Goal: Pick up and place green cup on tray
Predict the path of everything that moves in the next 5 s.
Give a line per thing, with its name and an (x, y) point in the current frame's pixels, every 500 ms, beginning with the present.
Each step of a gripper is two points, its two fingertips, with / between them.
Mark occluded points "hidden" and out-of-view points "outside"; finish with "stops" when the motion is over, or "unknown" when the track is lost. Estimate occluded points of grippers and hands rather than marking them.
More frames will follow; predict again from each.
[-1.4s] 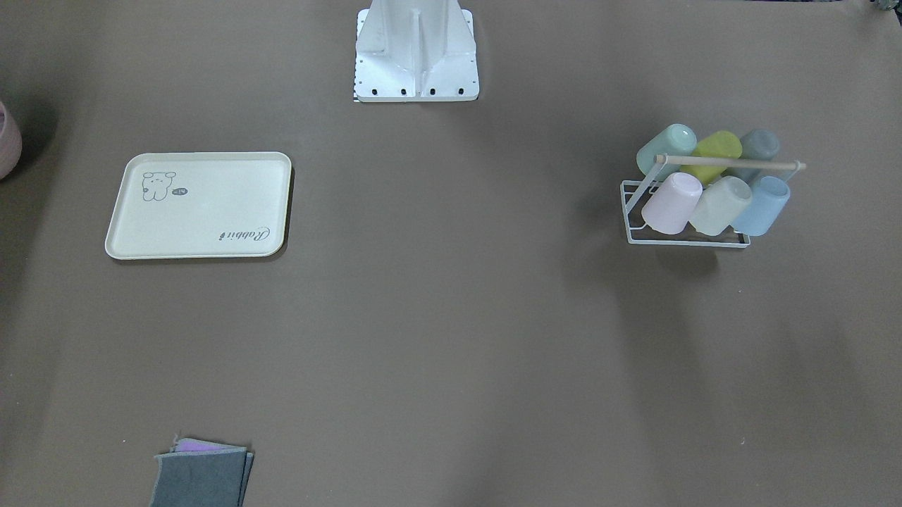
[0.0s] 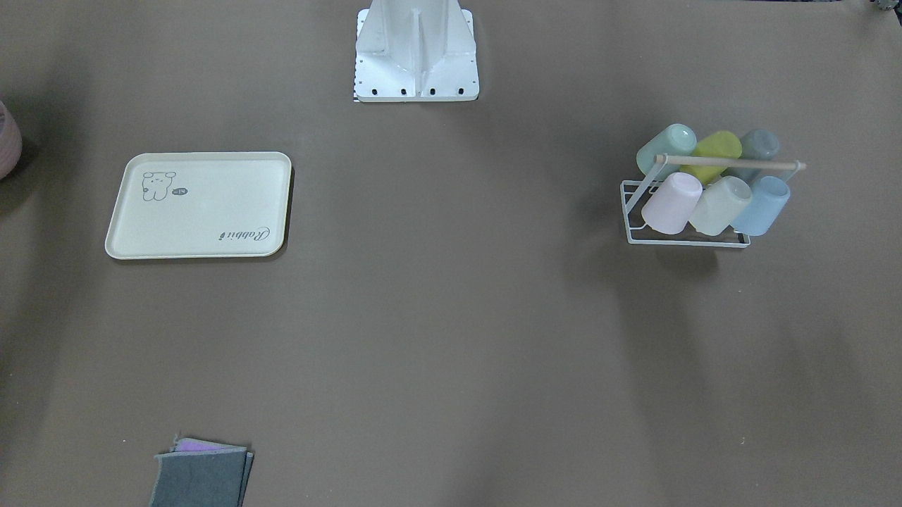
robot's left gripper: outside outside outside outside outside outside outside/(886, 179) (855, 164)/(803, 170) (776, 140)/(725, 145) (742, 124)/(691, 126) (702, 114)/(650, 110)
robot's right gripper: outside (6, 183)/outside (62, 184)/(8, 182) (91, 193)/(39, 190) (114, 207)/(67, 202) (130, 212)/(87, 209) (133, 211)/(99, 208) (126, 210)/(109, 208) stops

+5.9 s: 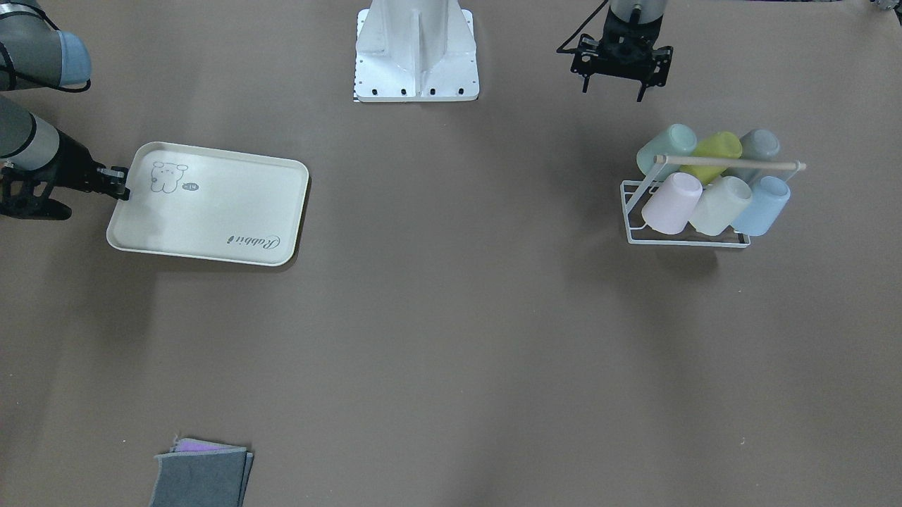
white rabbit tray: (209, 203) (204, 189) (199, 175) (243, 190) (319, 204) (388, 214) (435, 209) (462, 202) (462, 200) (455, 200) (455, 207)
robot's left gripper: (636, 98)/(587, 89) (619, 82)/(574, 75) (629, 95)/(596, 84) (628, 99)/(613, 87) (629, 100)/(632, 85) (625, 112)/(640, 93) (635, 126)/(655, 105) (646, 141)/(670, 120) (651, 147)/(676, 125) (649, 157)/(675, 136) (650, 165)/(676, 145)
robot's right gripper: (126, 198)/(123, 198) (115, 183)/(112, 183) (110, 176)/(107, 177) (152, 196)/(150, 197) (234, 208)/(231, 209) (299, 219)/(296, 220) (350, 212)/(348, 213) (382, 205)/(380, 206) (375, 204)/(373, 205) (372, 203)/(370, 204) (380, 203)/(362, 205)

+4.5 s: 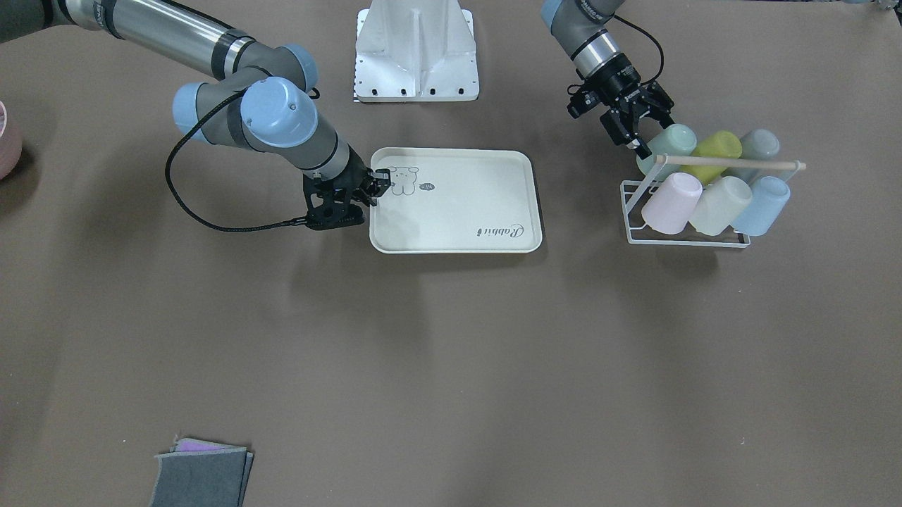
robot's left gripper: (649, 156)/(675, 135) (650, 165)/(676, 145) (653, 167)/(679, 147) (655, 170)/(681, 149) (650, 172)/(677, 151) (652, 174)/(680, 152) (652, 176)/(681, 153) (650, 177)/(677, 156) (655, 178)/(679, 158) (659, 175)/(682, 156) (663, 167)/(687, 148)
robot's right gripper: (372, 203)/(370, 204) (378, 203)/(364, 205) (364, 214)/(319, 218) (246, 229)/(196, 243) (97, 239)/(42, 255) outside outside outside outside outside outside

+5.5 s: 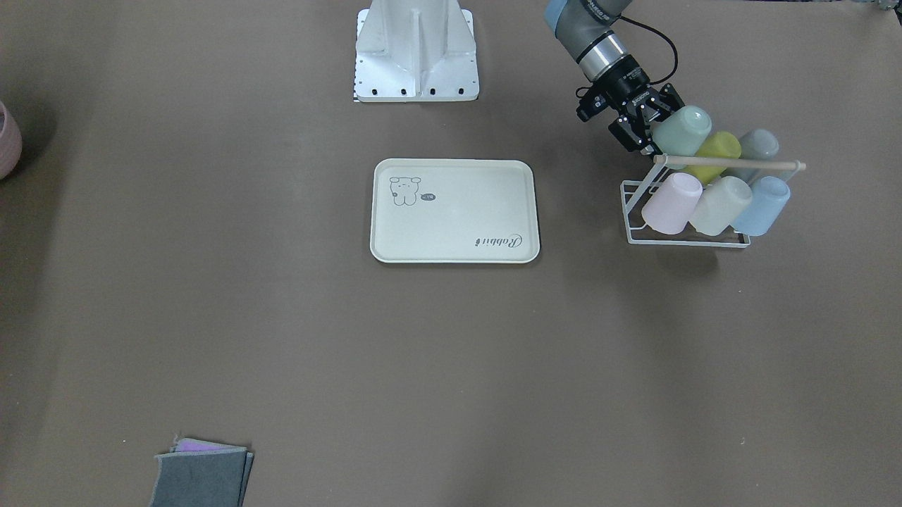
pale green cup: (681, 134) (684, 125) (688, 116) (671, 107) (654, 99) (645, 108) (639, 126) (630, 145) (582, 175) (542, 187) (509, 189)
robot's left gripper: (664, 162)/(687, 143) (666, 152)/(690, 133) (670, 143)/(695, 124) (667, 131)/(691, 113) (626, 122)/(649, 108) (633, 125)/(654, 111) (634, 138)/(651, 126) (610, 165)/(616, 161) (566, 192)/(559, 192) (543, 196)/(522, 197) (516, 198)/(487, 193)

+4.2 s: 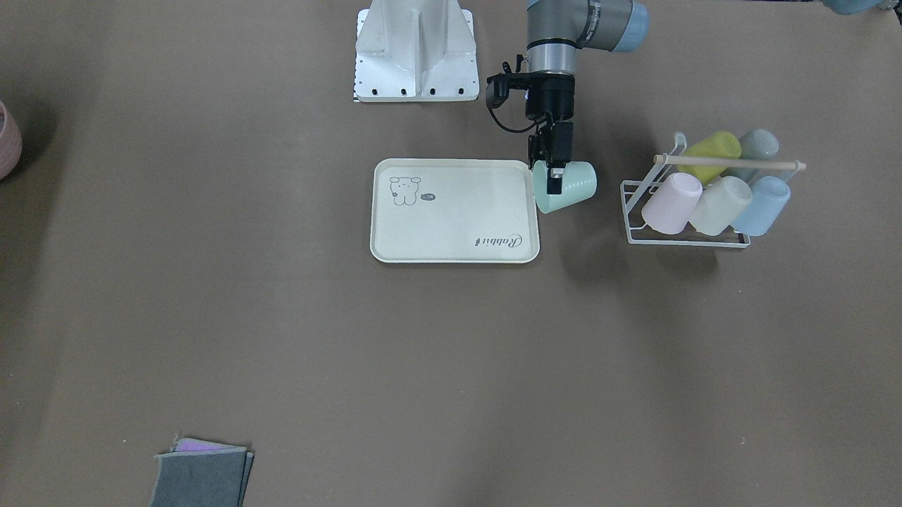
pale green cup: (564, 186) (530, 188) (496, 189) (470, 192) (457, 196) (452, 204) (449, 208) stops
robot's left gripper: (555, 195)/(542, 196) (536, 197)/(511, 196) (505, 201)/(475, 193) (479, 206)/(448, 195) (469, 208)/(436, 195) (463, 215)/(430, 201) (461, 221)/(427, 207) (460, 219)/(424, 202) (461, 219)/(424, 202) stops

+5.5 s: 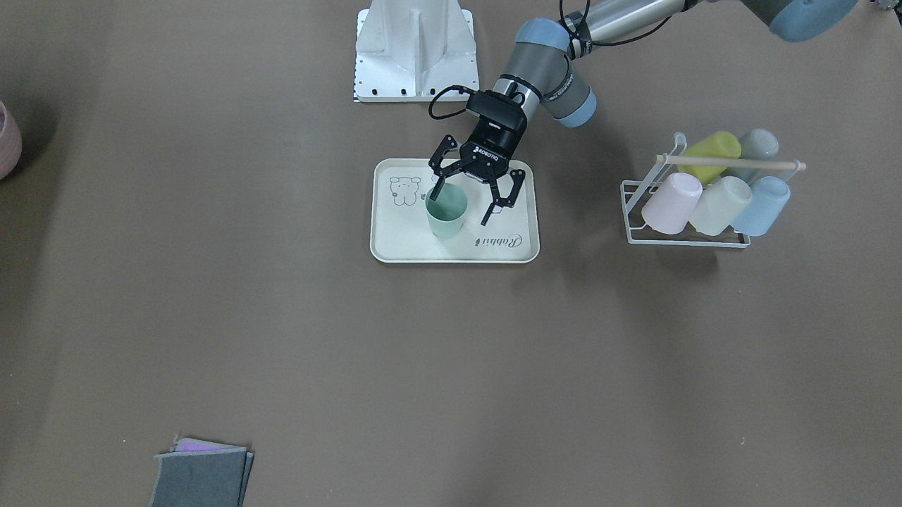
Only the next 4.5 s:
robot's left gripper: (480, 225)/(434, 201) (504, 246)/(452, 222) (576, 272)/(514, 247) (725, 295)/(655, 276) outside/(823, 270) outside outside outside outside outside

